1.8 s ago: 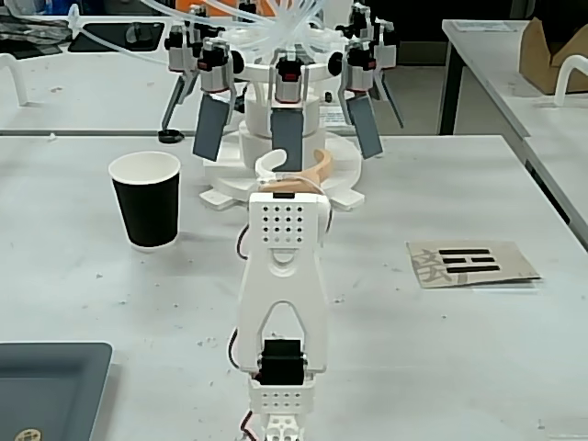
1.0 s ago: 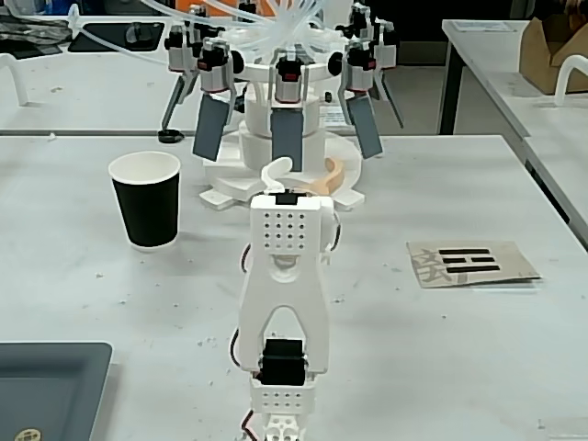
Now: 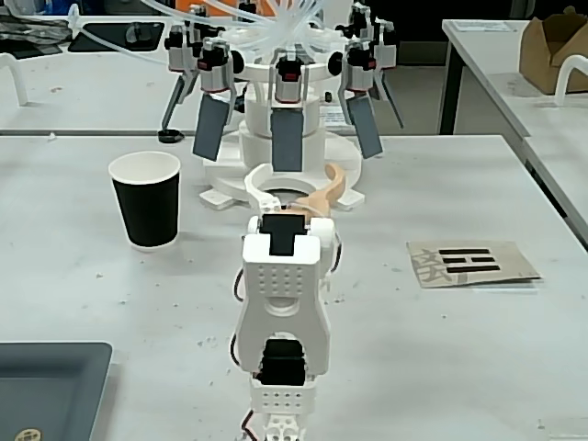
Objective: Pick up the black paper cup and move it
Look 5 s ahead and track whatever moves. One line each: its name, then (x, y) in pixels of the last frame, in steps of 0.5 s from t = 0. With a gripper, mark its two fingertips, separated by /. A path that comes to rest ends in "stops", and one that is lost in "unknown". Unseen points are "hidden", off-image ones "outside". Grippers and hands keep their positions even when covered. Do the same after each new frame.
white and tan gripper: (268, 168)/(329, 167) (228, 185)/(319, 178) (169, 209)/(290, 186) (121, 221)/(255, 181) (112, 204)/(239, 166) (101, 190)/(221, 153) (90, 184)/(204, 149) (83, 186)/(196, 153) (74, 196)/(183, 165) (71, 197)/(177, 168) (74, 192)/(175, 168)

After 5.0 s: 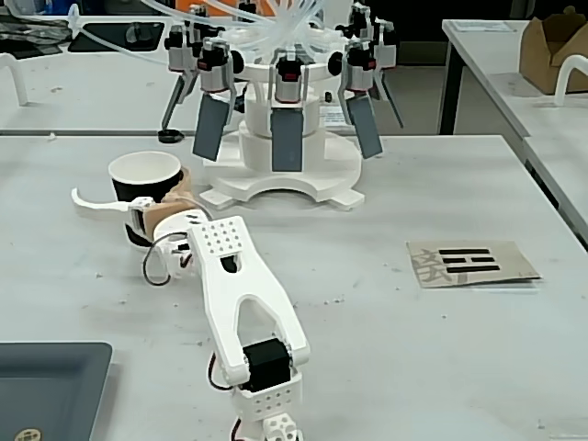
black paper cup: (146, 200) (146, 200) (146, 200) (152, 200) (159, 199) (165, 198) (185, 194) (205, 191) (232, 190) (266, 192) (290, 192)
white and tan gripper: (74, 192)/(175, 168) (93, 183)/(175, 168) (109, 178)/(175, 168) (117, 178)/(180, 167) (125, 178)/(186, 166) (132, 177)/(191, 165) (151, 175)/(211, 162) (170, 173)/(232, 158) (196, 173)/(259, 156) (230, 175)/(293, 159) (255, 175)/(318, 160)

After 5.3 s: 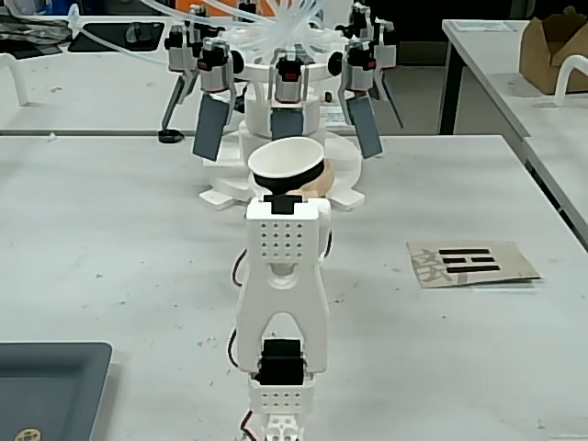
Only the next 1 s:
black paper cup: (290, 190) (296, 177) (299, 173)
white and tan gripper: (256, 173)/(318, 159) (262, 161)/(322, 148) (266, 157)/(325, 144)

